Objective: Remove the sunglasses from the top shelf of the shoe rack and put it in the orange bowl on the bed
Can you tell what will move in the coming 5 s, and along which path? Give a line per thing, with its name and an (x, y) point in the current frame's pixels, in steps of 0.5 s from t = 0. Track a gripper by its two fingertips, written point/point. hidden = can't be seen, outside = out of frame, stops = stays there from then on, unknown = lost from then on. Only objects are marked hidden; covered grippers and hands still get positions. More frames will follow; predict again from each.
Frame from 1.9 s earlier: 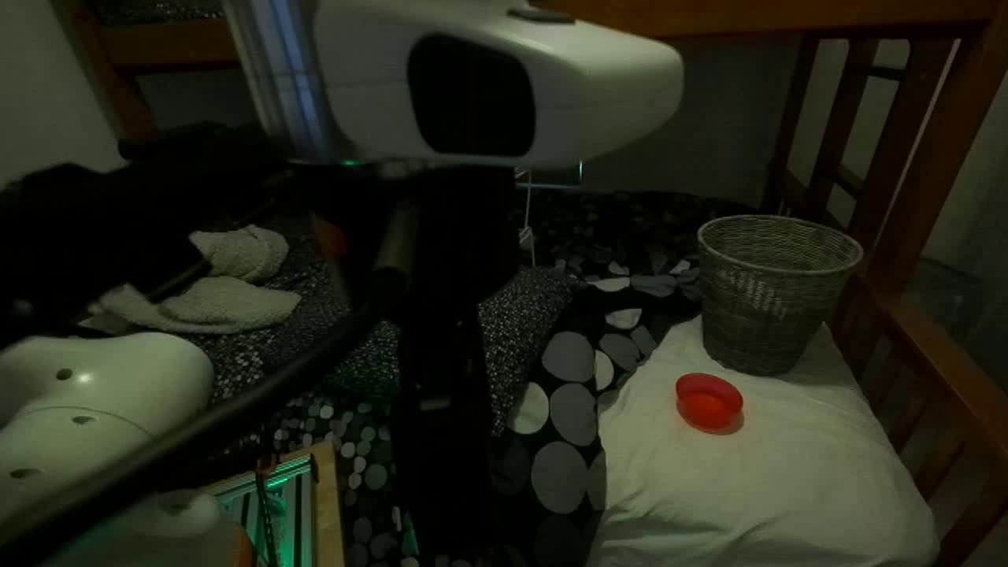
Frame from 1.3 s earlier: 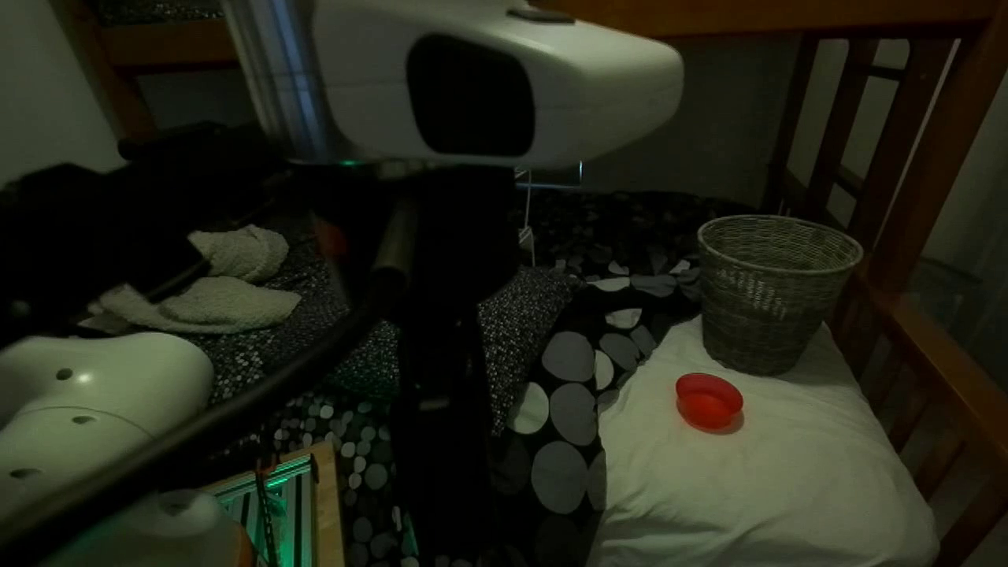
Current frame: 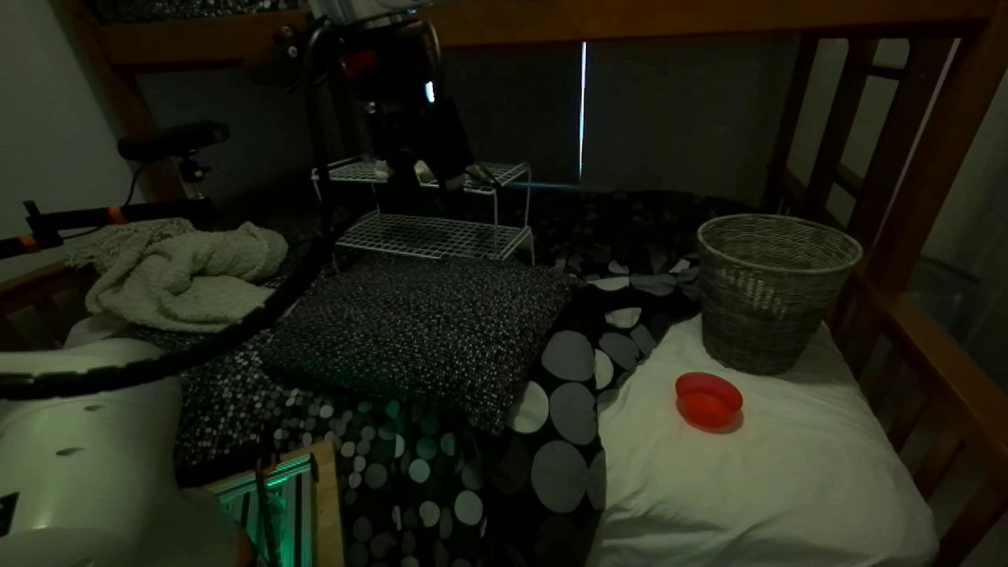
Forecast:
sunglasses: (482, 175) (482, 175) (482, 175) (482, 175) (482, 175) (482, 175) (482, 175) (483, 175) (482, 164) (488, 155) (503, 151)
gripper: (463, 214)/(420, 202) (514, 180)/(466, 177) (564, 165)/(515, 161) (568, 161)/(520, 157) (482, 143)/(443, 136) (489, 158)/(456, 147) (493, 170)/(463, 159) (484, 170)/(471, 165) (478, 169)/(478, 169) (459, 128)/(458, 128) (465, 115)/(465, 115)

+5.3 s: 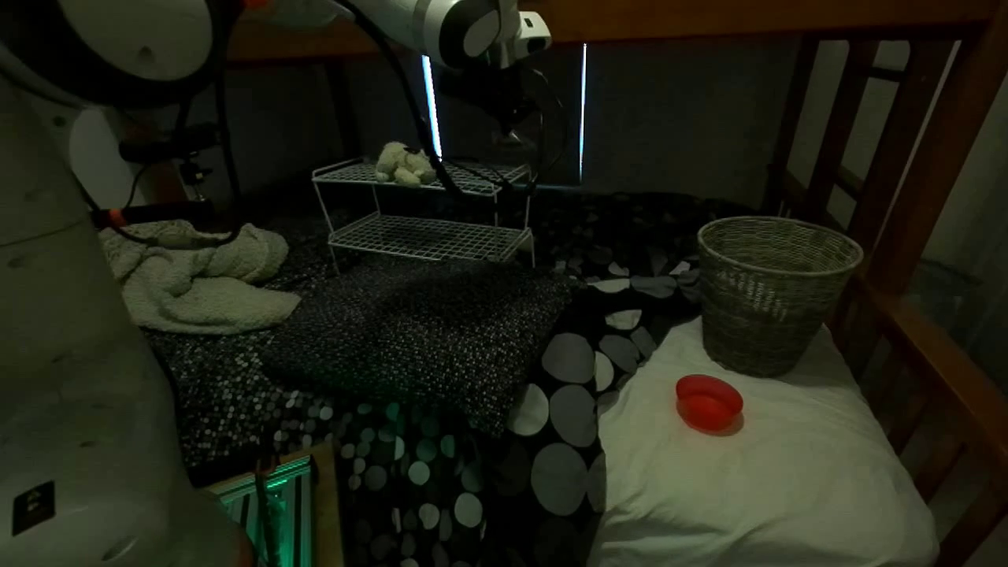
sunglasses: (513, 148) (546, 173) (573, 208) (630, 276) (663, 324) (669, 338) (676, 352) (689, 372) (698, 387) stops
gripper: (507, 131)/(507, 131) (547, 166)/(546, 166) (569, 187)/(569, 186) (633, 280)/(633, 280) (660, 312)/(659, 311) (660, 313)/(660, 313) (672, 338)/(672, 338) (687, 361)/(687, 361) (691, 382)/(691, 382) (685, 374)/(687, 369) (689, 358)/(694, 335)

